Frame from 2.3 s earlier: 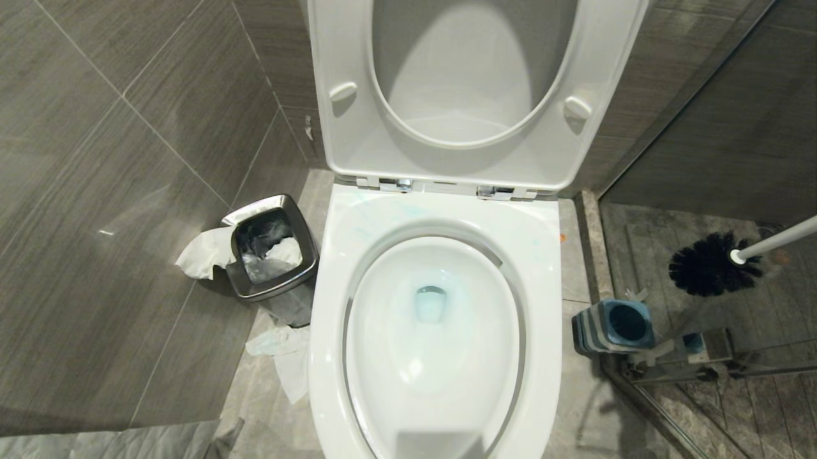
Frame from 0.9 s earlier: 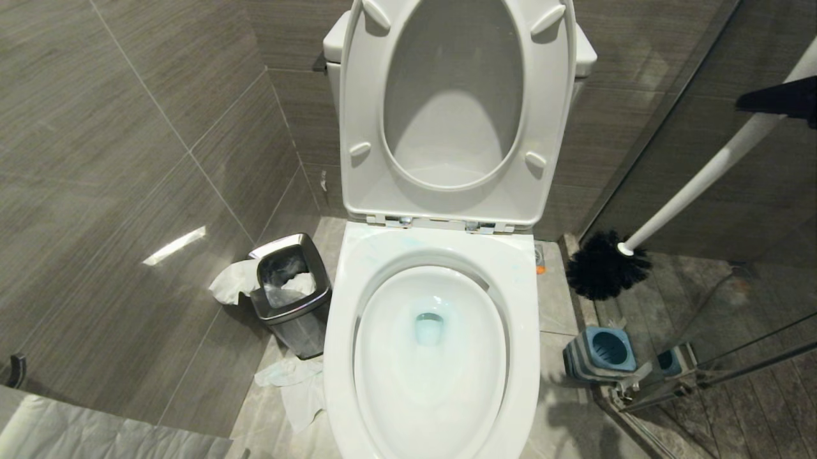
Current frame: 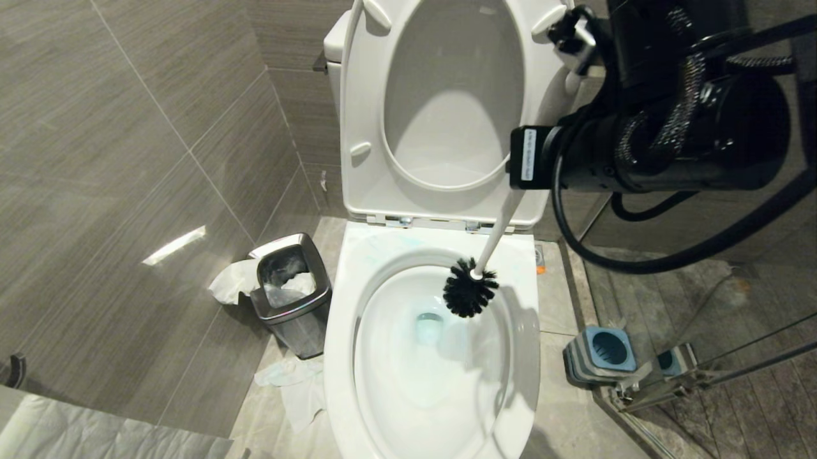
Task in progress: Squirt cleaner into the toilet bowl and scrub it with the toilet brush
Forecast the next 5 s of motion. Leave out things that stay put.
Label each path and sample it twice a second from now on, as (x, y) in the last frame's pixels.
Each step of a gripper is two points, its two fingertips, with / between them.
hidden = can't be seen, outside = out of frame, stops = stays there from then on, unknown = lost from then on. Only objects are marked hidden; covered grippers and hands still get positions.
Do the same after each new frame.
toilet brush with white handle and black bristles: (508, 201) (460, 242) (444, 277) (438, 287) (455, 254) (448, 254) (433, 280) (439, 269) (463, 253) (448, 261) (426, 272)
robot's right gripper: (510, 151)/(523, 152) (457, 206)/(468, 206) (435, 245)/(445, 244) (428, 256)/(437, 255) (451, 211)/(462, 210) (440, 213)/(451, 213) (421, 249)/(430, 248) (430, 233)/(441, 232) (462, 222)/(473, 221) (448, 226)/(459, 226) (435, 222)/(444, 223)

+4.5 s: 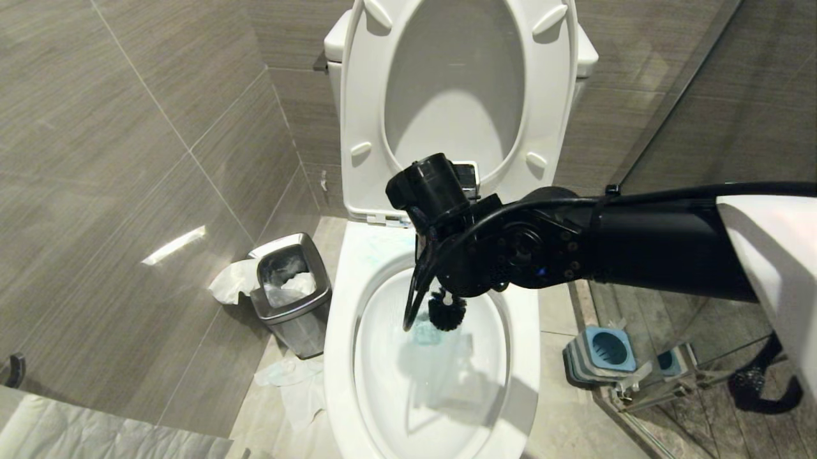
toilet brush with white handle and black bristles: (449, 260) (427, 271) (405, 282) (413, 319) (461, 305) (478, 271) (455, 245) (439, 255) (434, 281) (429, 307) (471, 278)
robot's right gripper: (448, 226)/(458, 226) (436, 223)/(446, 223) (405, 242)/(415, 242) (406, 295)/(417, 294) (464, 285)/(476, 284) (482, 231)/(493, 231) (452, 208)/(463, 209) (414, 218)/(425, 219) (394, 248)/(405, 247) (422, 273)/(435, 272) (468, 250)/(480, 250)

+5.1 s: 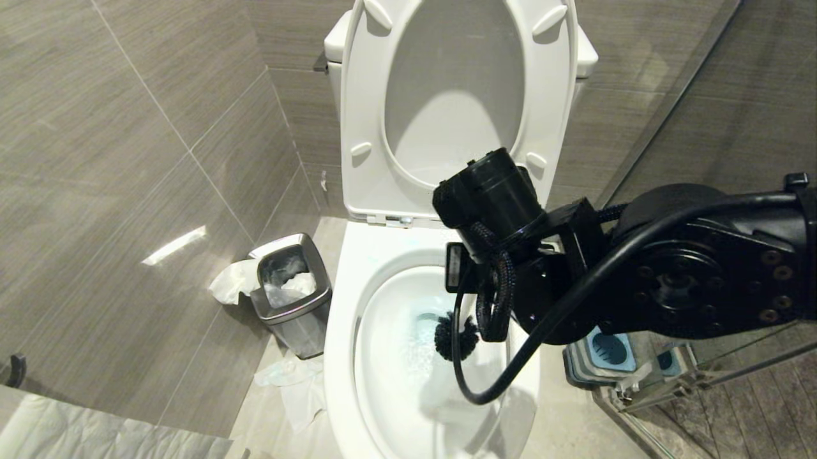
toilet brush with white handle and black bristles: (477, 274) (471, 260) (442, 249) (409, 266) (400, 308) (451, 311) (485, 273) (443, 252) (421, 291) (420, 326) (463, 320)
robot's right gripper: (473, 246)/(485, 246) (470, 229)/(481, 230) (438, 212)/(448, 213) (401, 233)/(411, 233) (390, 288)/(402, 287) (453, 284)/(465, 284) (485, 233)/(497, 234) (443, 217)/(452, 218) (400, 256)/(411, 256) (419, 307)/(432, 306) (466, 292)/(479, 292)

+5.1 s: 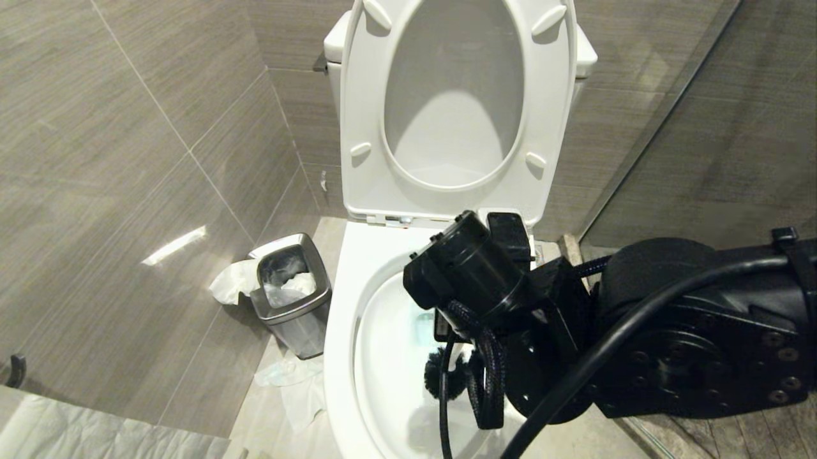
toilet brush with white handle and black bristles: (468, 319) (455, 292) (442, 288) (448, 248) (447, 244) (440, 279) (438, 283) (429, 274) (420, 265) (424, 261) (447, 270)
robot's right gripper: (465, 287)/(478, 287) (448, 262)/(460, 262) (441, 257)/(450, 258) (439, 225)/(449, 225) (442, 207)/(452, 208) (432, 256)/(441, 257) (441, 252)/(451, 252) (449, 248)/(460, 248) (417, 247)/(428, 247) (422, 224)/(432, 223) (446, 241)/(456, 240)

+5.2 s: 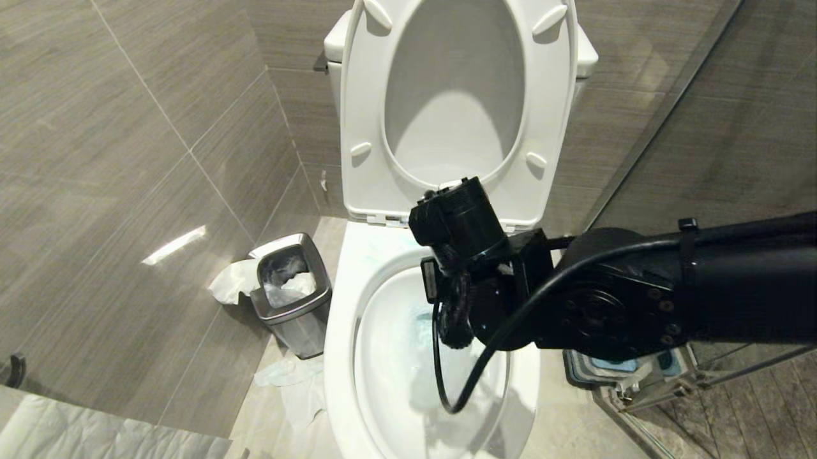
toilet brush with white handle and black bristles: (458, 275) (432, 293) (399, 278) (411, 248) (432, 255) (440, 282) (420, 305) (396, 291) (407, 274) (418, 295) (411, 313)
robot's right gripper: (451, 247)/(461, 245) (414, 262)/(427, 260) (381, 243)/(393, 242) (404, 217)/(415, 215) (428, 220)/(439, 219) (444, 246)/(455, 244) (399, 288)/(413, 284) (372, 256)/(384, 254) (404, 234)/(414, 232) (431, 261)/(442, 258) (386, 283)/(400, 279)

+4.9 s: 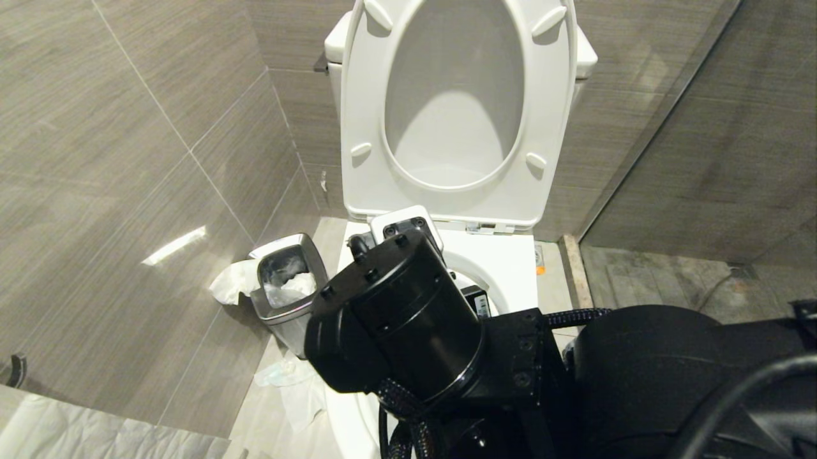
toilet brush with white handle and black bristles: (416, 320) (396, 292) (395, 287) (401, 280) (452, 245) (478, 210) (500, 179) (571, 170) (637, 203) (676, 262) (678, 274)
robot's right gripper: (399, 287)/(413, 283) (363, 255)/(377, 252) (398, 249)/(409, 247) (406, 253)/(416, 252) (439, 212)/(451, 210) (464, 163)/(478, 161) (484, 139)/(499, 139) (559, 139)/(575, 137) (642, 144)/(659, 144) (683, 231)/(698, 232) (686, 230)/(698, 233)

